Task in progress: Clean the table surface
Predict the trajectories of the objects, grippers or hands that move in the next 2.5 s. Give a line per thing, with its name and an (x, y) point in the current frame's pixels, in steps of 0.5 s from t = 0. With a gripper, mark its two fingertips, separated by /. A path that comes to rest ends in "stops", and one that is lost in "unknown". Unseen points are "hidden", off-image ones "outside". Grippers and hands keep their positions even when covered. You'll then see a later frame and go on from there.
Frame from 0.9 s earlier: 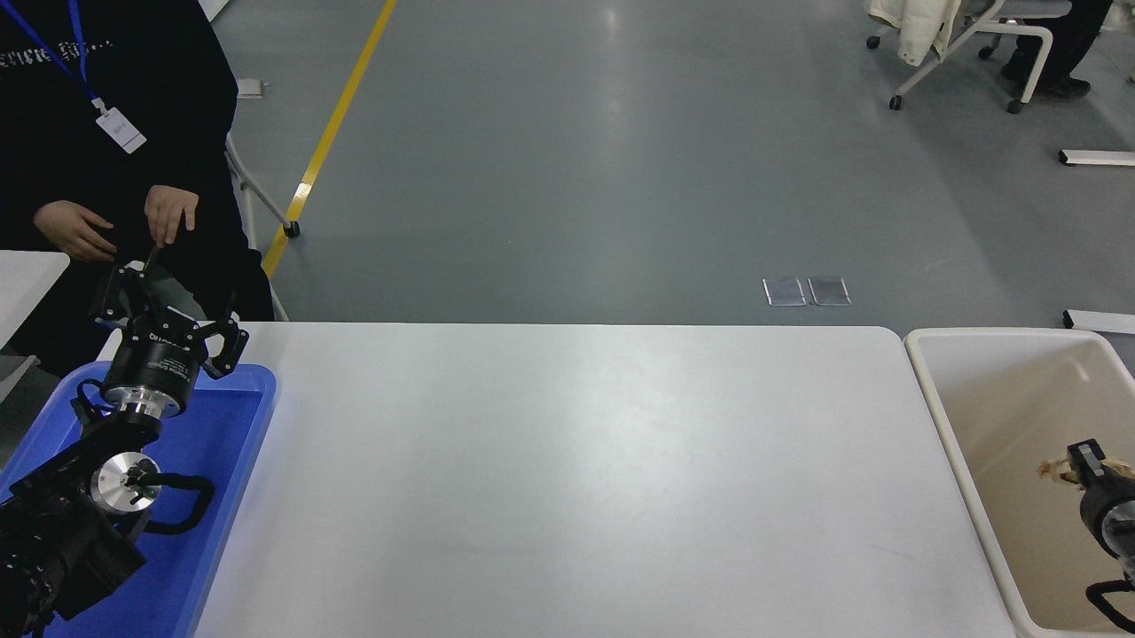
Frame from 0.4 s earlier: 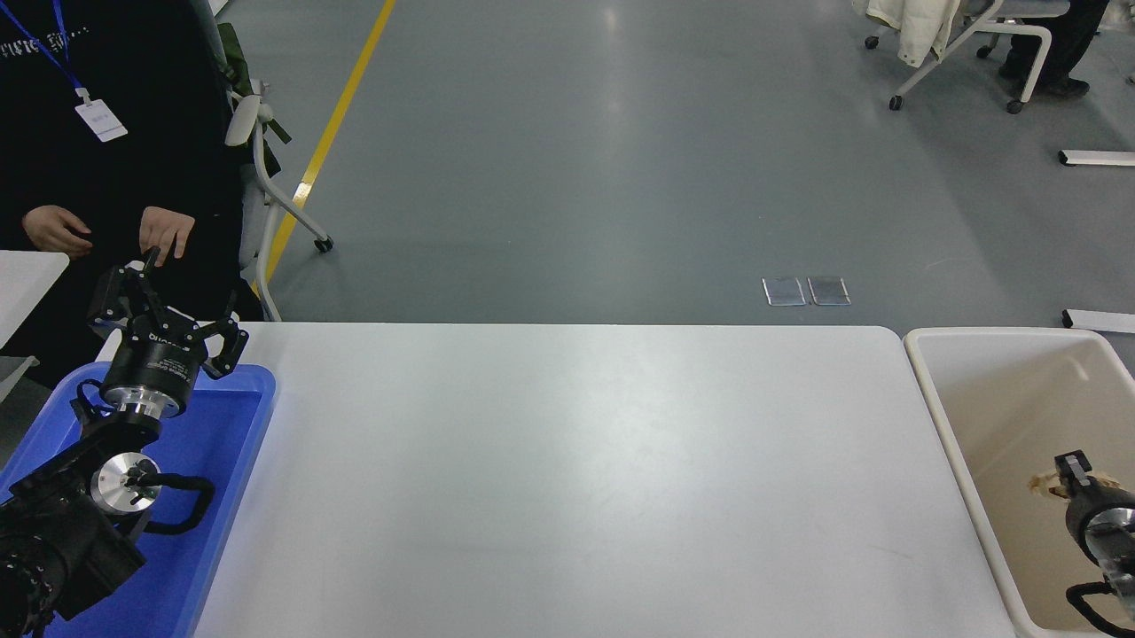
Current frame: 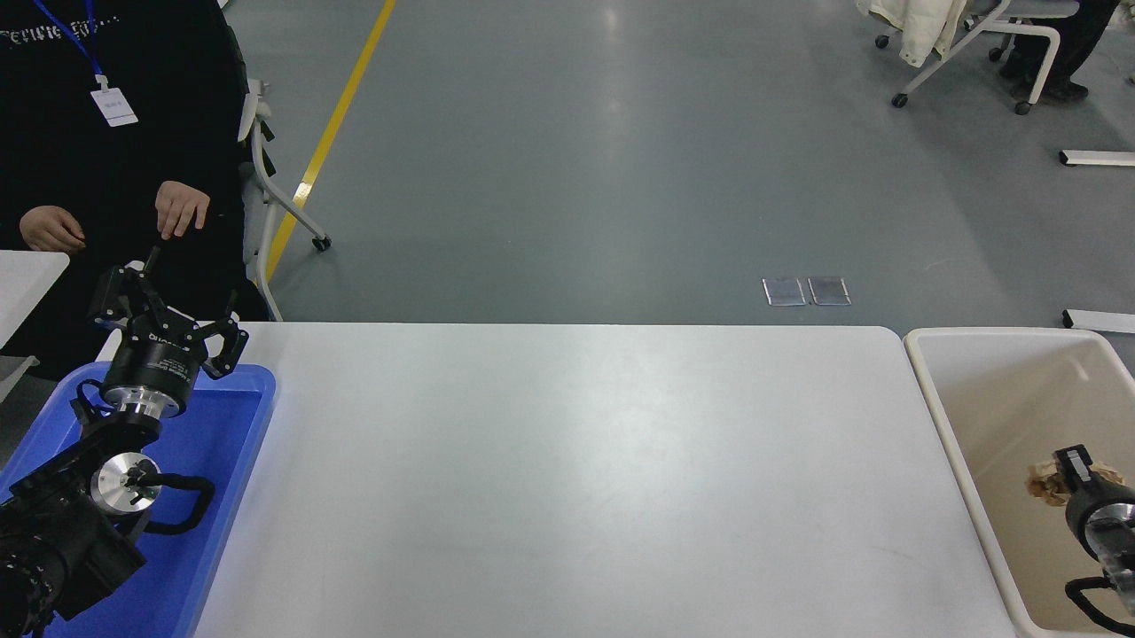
robot's right gripper: (1059, 443)/(1093, 508) (1079, 420)/(1096, 487) outside (1038, 271)/(993, 335) (906, 264)/(861, 320) (862, 250)/(814, 302)

